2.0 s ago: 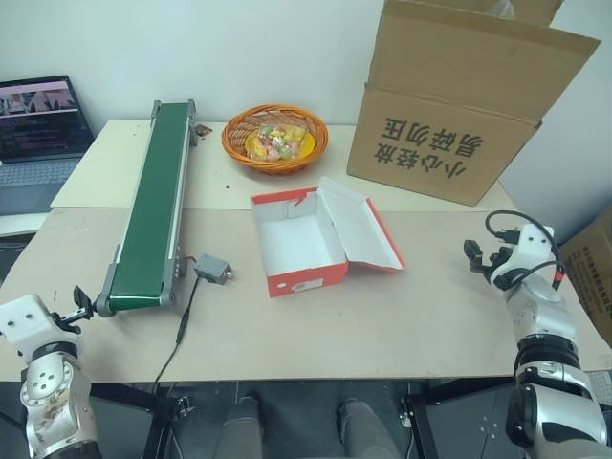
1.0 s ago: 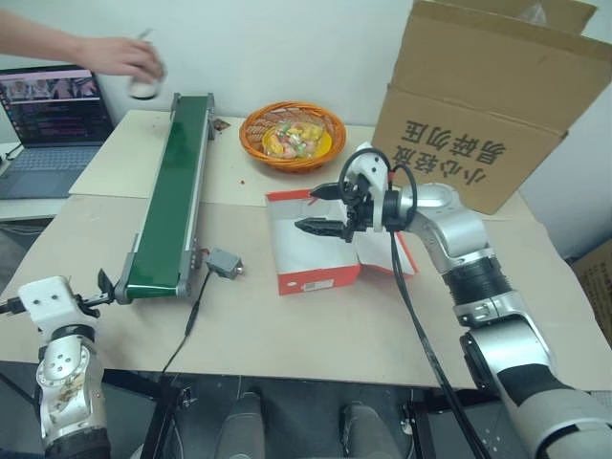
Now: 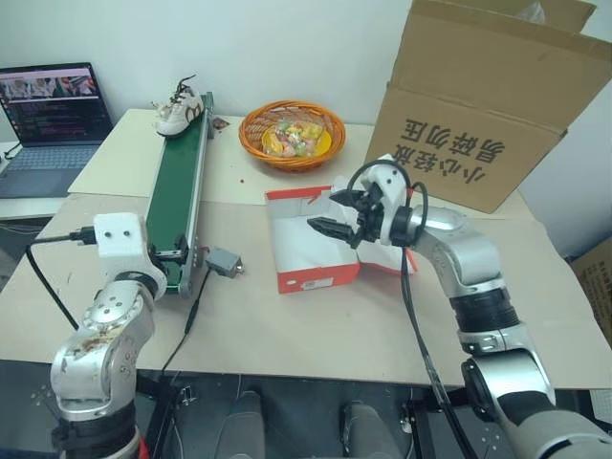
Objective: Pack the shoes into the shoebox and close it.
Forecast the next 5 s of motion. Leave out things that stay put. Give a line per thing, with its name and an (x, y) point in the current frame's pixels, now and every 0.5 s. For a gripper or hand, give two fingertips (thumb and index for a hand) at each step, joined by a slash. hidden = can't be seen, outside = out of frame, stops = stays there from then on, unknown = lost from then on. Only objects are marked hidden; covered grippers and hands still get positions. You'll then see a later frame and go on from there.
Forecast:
white sneaker with brown stripes: (180, 113) (172, 138) (165, 162) (156, 192) (147, 231) (141, 227) (136, 227) (139, 224) (156, 216) (216, 136) (281, 153)
left gripper: (129, 229)/(183, 234) (133, 228)/(183, 235) (137, 226)/(183, 236) (129, 244)/(167, 262) (113, 233)/(143, 250) (124, 251)/(155, 262) (125, 250)/(154, 261) (129, 247)/(158, 257) (147, 238)/(176, 248) (199, 180)/(229, 190) (258, 193)/(285, 208)
right gripper: (307, 221)/(329, 197) (307, 221)/(329, 198) (306, 221)/(329, 199) (305, 219)/(329, 198) (307, 220)/(331, 199) (319, 205)/(345, 185) (321, 202)/(348, 183) (324, 200)/(351, 182) (326, 198)/(354, 180) (323, 194)/(348, 176) (293, 181)/(310, 204)

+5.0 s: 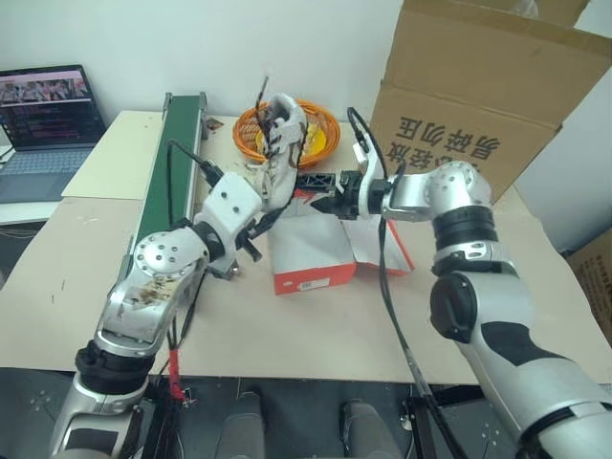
white sneaker with brown stripes: (281, 153) (275, 143) (265, 162) (263, 176) (268, 165) (256, 148) (254, 145) (266, 128) (305, 162) (336, 208) (323, 220)
left gripper: (258, 193)/(285, 208) (254, 185)/(282, 199) (245, 198)/(271, 211) (242, 208)/(267, 223) (247, 199)/(274, 213) (239, 186)/(265, 200) (235, 183)/(264, 197) (245, 168)/(280, 202) (233, 174)/(268, 202) (219, 181)/(255, 204) (222, 181)/(259, 204)
right gripper: (293, 181)/(310, 204) (289, 173)/(306, 195) (318, 177)/(338, 193) (284, 154)/(300, 177) (254, 170)/(274, 191) (241, 150)/(261, 170) (249, 150)/(260, 164) (261, 133)/(273, 146) (299, 165)/(309, 177) (328, 206)/(336, 216) (315, 221)/(323, 229)

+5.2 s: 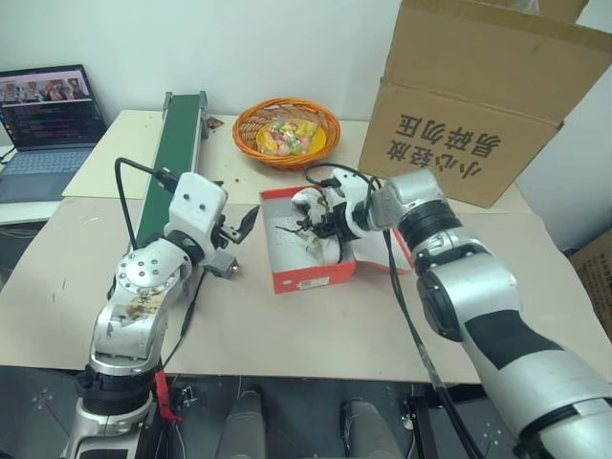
white sneaker with brown stripes: (318, 226) (315, 229) (307, 214) (318, 197) (330, 216) (328, 232) (334, 239) stops
white sneaker with brown stripes: hidden hidden hidden hidden hidden hidden hidden hidden (98, 89) (148, 104) (177, 122)
red shoebox with hinged lid: (322, 238) (322, 238) (322, 240) (325, 237) (328, 235) (332, 239) (335, 244) stops
left gripper: (223, 182)/(260, 205) (224, 182)/(262, 205) (225, 179)/(264, 205) (228, 176)/(266, 203) (229, 176)/(267, 201) (229, 177)/(268, 201) (233, 192)/(269, 218) (236, 217)/(268, 244) (184, 216)/(228, 233) (134, 217)/(185, 226) (111, 227)/(166, 232)
right gripper: (310, 228)/(318, 234) (306, 232)/(315, 238) (295, 216)/(306, 223) (304, 199)/(315, 208) (317, 217)/(327, 224) (311, 222)/(325, 221) (314, 197)/(338, 186) (327, 189)/(352, 173) (327, 217)/(350, 192) (283, 243)/(302, 207) (256, 257)/(273, 215)
human hand: outside outside outside outside outside outside outside outside (68, 72)/(79, 83) (61, 85)/(72, 96) (19, 131)/(30, 140)

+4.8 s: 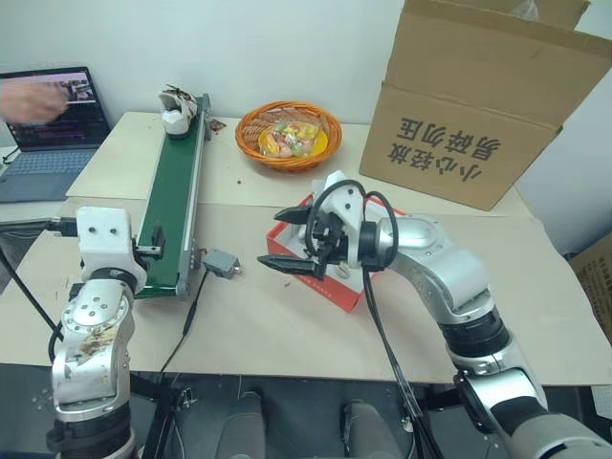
white sneaker with brown stripes: (178, 113) (173, 137) (167, 163) (161, 193) (156, 227) (163, 232) (204, 164) (264, 180) (253, 178) (247, 176) (245, 172)
left gripper: (103, 218)/(159, 222) (119, 233)/(174, 238) (132, 244)/(186, 248) (132, 246)/(187, 250) (129, 244)/(180, 248) (141, 241)/(178, 244) (184, 191)/(209, 198) (235, 191)/(264, 210) (228, 188)/(256, 207) (225, 185)/(253, 202) (222, 182)/(251, 199)
right gripper: (257, 259)/(274, 216) (257, 256)/(275, 214) (259, 253)/(279, 212) (260, 251)/(280, 212) (262, 253)/(282, 215) (264, 252)/(284, 214) (272, 218)/(299, 198) (280, 181)/(295, 208) (261, 170)/(280, 197) (259, 172)/(278, 187) (258, 169)/(274, 179)

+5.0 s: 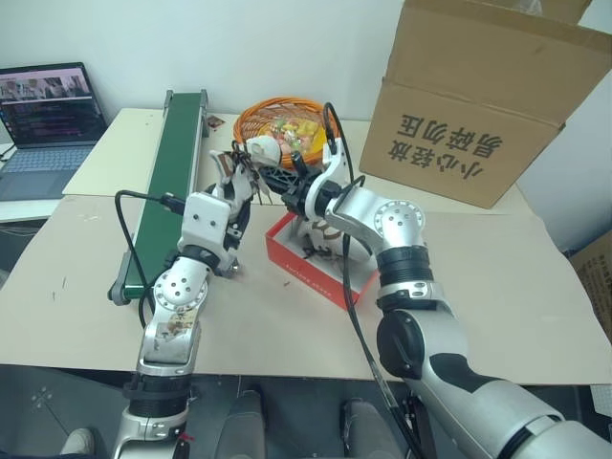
white sneaker with brown stripes: (245, 172) (246, 166) (277, 125) (342, 117) (337, 224) (333, 230) (332, 249) (325, 256) (322, 255) stops
left gripper: (222, 182)/(251, 199) (213, 185)/(264, 201) (237, 191)/(279, 212) (192, 208)/(237, 226) (221, 222)/(259, 248) (237, 243)/(268, 277) (243, 244)/(273, 278) (245, 241)/(276, 275) (248, 239)/(280, 273) (252, 236)/(283, 270) (262, 233)/(291, 271)
right gripper: (258, 169)/(274, 179) (261, 161)/(274, 167) (293, 112)/(305, 120) (357, 100)/(365, 110) (337, 204)/(346, 209) (334, 209)/(344, 216) (329, 231)/(340, 236) (319, 243)/(337, 247) (319, 223)/(347, 224) (337, 170)/(362, 156) (435, 226)/(441, 229)

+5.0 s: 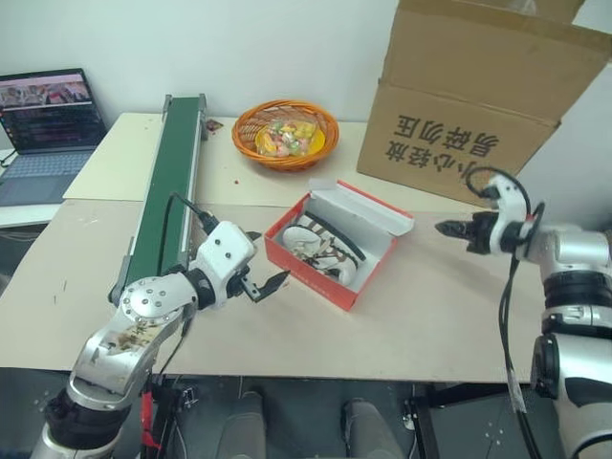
white sneaker with brown stripes: (329, 240) (325, 240) (317, 235) (314, 234) (308, 231) (295, 226) (307, 226) (300, 226) (298, 226) hidden hidden
white sneaker with brown stripes: (319, 254) (316, 254) (311, 249) (309, 247) (301, 243) (281, 234) (289, 234) (281, 235) (279, 235) hidden hidden
red shoebox with hinged lid: (335, 244) (330, 243) (320, 233) (318, 233) (312, 232) (304, 229) (312, 229) (304, 229) (310, 212) (286, 236) (289, 237)
left gripper: (262, 233)/(291, 271) (264, 228)/(293, 265) (259, 227)/(288, 263) (258, 227)/(288, 263) (256, 226)/(285, 262) (254, 226)/(284, 262) (254, 224)/(284, 260) (255, 222)/(286, 258) stops
right gripper: (435, 226)/(441, 229) (407, 252)/(412, 256) (382, 215)/(385, 219) (401, 230)/(406, 234) (367, 272)/(372, 276) (297, 273)/(302, 276) (364, 255)/(369, 258) (354, 245)/(358, 249) (353, 223)/(357, 228) (319, 237)/(324, 240) (274, 173)/(278, 177)

